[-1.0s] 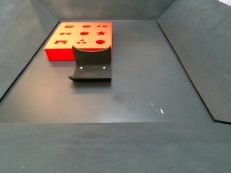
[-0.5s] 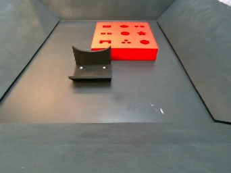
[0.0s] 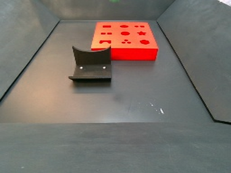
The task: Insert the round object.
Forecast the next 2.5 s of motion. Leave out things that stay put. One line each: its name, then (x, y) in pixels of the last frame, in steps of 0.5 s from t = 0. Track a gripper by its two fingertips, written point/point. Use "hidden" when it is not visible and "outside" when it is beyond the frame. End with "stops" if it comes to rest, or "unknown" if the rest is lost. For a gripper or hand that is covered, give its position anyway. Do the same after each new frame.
green cylinder: (114, 0) (122, 8) (123, 14) (125, 20) (127, 19) (124, 27)
robot gripper: outside (115, 5)/(128, 5) (117, 11)/(129, 11) (119, 17)/(131, 17) (122, 16)/(133, 17) (119, 23)/(129, 23)

